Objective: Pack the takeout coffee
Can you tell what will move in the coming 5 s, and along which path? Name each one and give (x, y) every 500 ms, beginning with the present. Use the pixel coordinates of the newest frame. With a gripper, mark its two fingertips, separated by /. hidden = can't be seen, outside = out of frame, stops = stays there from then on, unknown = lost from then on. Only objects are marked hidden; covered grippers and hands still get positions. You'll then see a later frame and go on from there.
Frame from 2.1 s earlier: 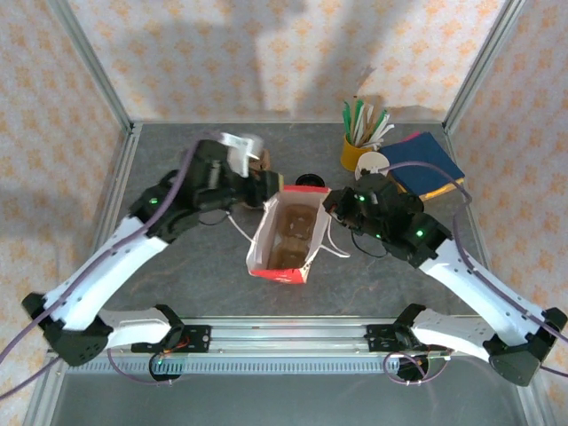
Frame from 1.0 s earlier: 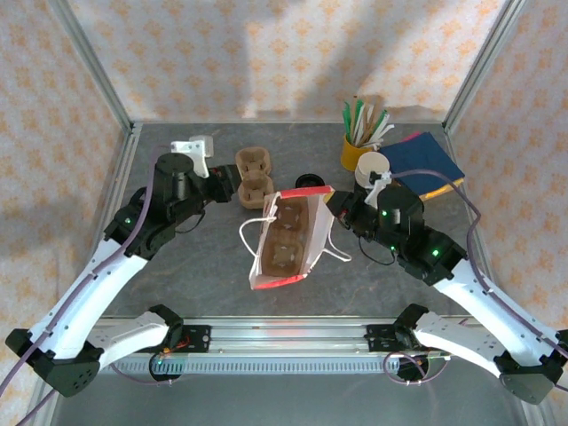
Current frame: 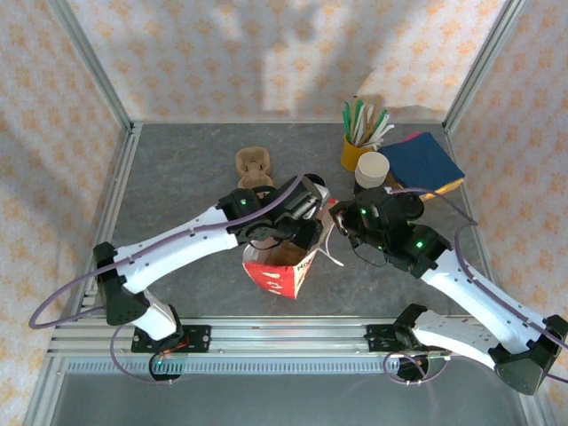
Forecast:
red paper bag: (288, 248) (290, 245) (290, 245) (291, 245) (292, 244) (293, 243) (293, 241) (294, 235) (296, 232) (298, 231) (302, 241)
brown pulp cup carrier: (290, 251) (291, 253) hidden hidden hidden hidden hidden (294, 244) (295, 242) (297, 239) (298, 238)
robot's left gripper: (311, 229)/(317, 232) (302, 242)/(306, 244) (299, 253)/(301, 255) (301, 265)/(303, 266) (305, 268)/(307, 269) (308, 266)/(310, 267) (310, 264)/(312, 265) (310, 248)/(312, 249) (315, 227)/(319, 228) (297, 193)/(301, 194) (215, 164)/(224, 161)
robot's right gripper: (332, 210)/(332, 210) (333, 213)/(333, 213) (333, 213)/(333, 213) (334, 213)/(334, 213) (335, 212)/(335, 212) (336, 211)/(336, 211) (336, 210)/(336, 210) (336, 205)/(336, 205) (337, 208)/(337, 208) (337, 206)/(337, 206) (334, 197)/(334, 197)

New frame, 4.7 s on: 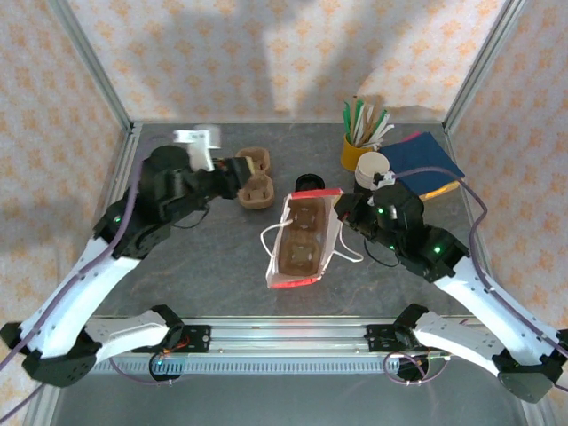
red paper bag: (304, 237) (301, 243) (287, 246) (284, 234) (288, 232) stops
brown pulp cup carrier: (303, 237) (296, 239) (285, 246) stops
robot's left gripper: (244, 161)/(252, 161) (218, 168)/(227, 166) (218, 171)/(227, 168) (218, 172)/(226, 169) (215, 171)/(223, 168) (196, 183)/(221, 175) (182, 191)/(209, 181) (189, 189)/(216, 179) (193, 189)/(219, 180) stops
robot's right gripper: (337, 201)/(337, 201) (328, 202)/(328, 202) (312, 204)/(312, 204) (306, 195)/(307, 196) (310, 171)/(320, 177) (375, 145)/(400, 163) (395, 193)/(427, 210) (397, 203)/(427, 216) (398, 199)/(423, 210) stops

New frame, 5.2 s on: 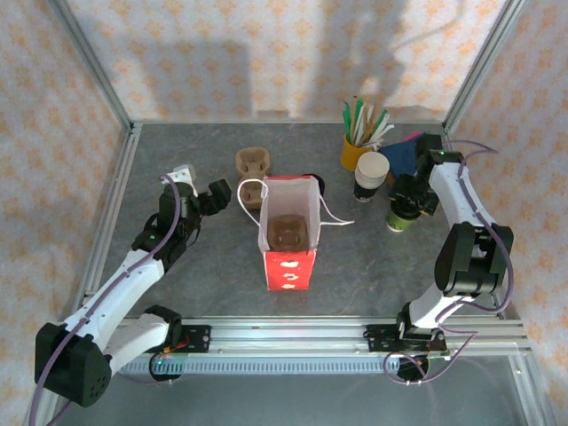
green coffee cup with black lid: (403, 212) (400, 213) (398, 213) (392, 215) (383, 219) (365, 229) (359, 235) stops
robot's right gripper: (396, 199)/(420, 209) (396, 196)/(418, 207) (392, 198)/(415, 210) (387, 200)/(408, 209) (378, 205)/(398, 212) (359, 215)/(380, 221) (349, 223)/(375, 228) stops

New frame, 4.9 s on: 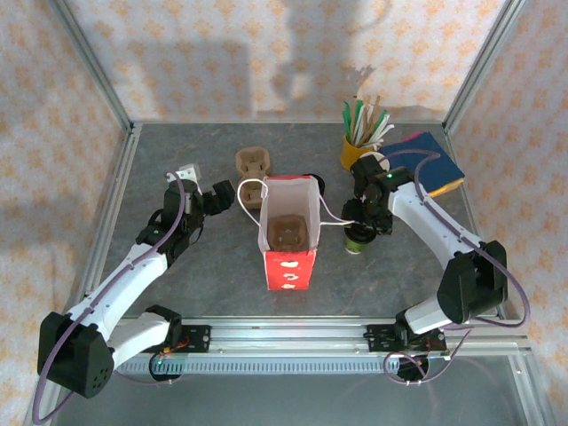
red paper bag: (288, 232) (288, 232) (288, 232) (288, 232) (288, 232) (288, 232) (288, 232) (282, 235) (289, 235) (300, 234) (308, 233)
brown pulp cup carrier: (288, 249) (288, 249) (288, 249) (288, 249) (288, 249) (288, 249) (288, 249) (285, 249) (290, 248) (298, 248) (305, 248)
green coffee cup with black lid: (359, 235) (359, 235) (359, 235) (359, 235) (358, 232) (357, 216) (357, 187) (313, 189) (305, 201) (306, 215) (307, 226)
robot's left gripper: (201, 192)/(226, 184) (202, 193)/(228, 185) (202, 191)/(228, 184) (202, 191)/(228, 184) (202, 191)/(228, 183) (205, 198)/(228, 192) (225, 228)/(245, 226) (243, 244)/(262, 243) (249, 245)/(268, 244) (251, 241)/(270, 239) (269, 242)/(287, 243)
robot's right gripper: (349, 225)/(375, 230) (349, 226)/(374, 230) (349, 227)/(374, 231) (350, 228)/(372, 232) (351, 226)/(372, 230) (354, 206)/(377, 211) (357, 179)/(379, 186) (308, 183)/(331, 186) (304, 181)/(327, 184) (298, 198)/(321, 200) (302, 216)/(325, 217)

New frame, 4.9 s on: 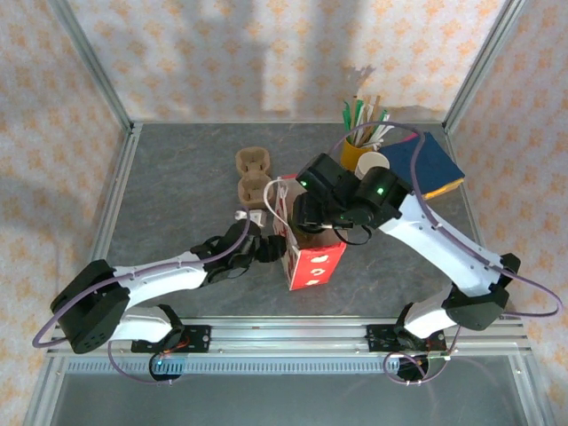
robot's left gripper: (265, 241)/(283, 241) (270, 242)/(288, 242) (268, 240)/(287, 241) (269, 239)/(288, 240) (269, 239)/(288, 240) (269, 239)/(288, 240) (269, 240)/(288, 240) (262, 237)/(283, 238) (256, 251)/(277, 253) (261, 254)/(282, 255) (265, 253)/(284, 253)
robot's right gripper: (302, 213)/(325, 215) (301, 221)/(324, 221) (304, 224)/(326, 223) (305, 225)/(327, 224) (307, 235)/(329, 232) (306, 238)/(327, 235) (307, 242)/(328, 239) stops

